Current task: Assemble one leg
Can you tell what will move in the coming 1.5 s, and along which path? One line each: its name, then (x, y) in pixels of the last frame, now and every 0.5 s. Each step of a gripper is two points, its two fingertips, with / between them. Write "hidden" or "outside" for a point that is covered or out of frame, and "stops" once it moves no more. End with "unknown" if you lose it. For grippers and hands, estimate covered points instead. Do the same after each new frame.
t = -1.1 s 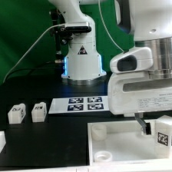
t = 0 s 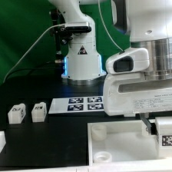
white table leg with marker tags: (166, 138) (157, 137) (152, 137) (152, 137)
white square tabletop: (130, 143) (125, 142) (121, 143) (120, 143)
robot gripper: (154, 132)/(170, 131) (146, 129)/(166, 133) (138, 125)/(166, 133) (136, 120)/(170, 130)

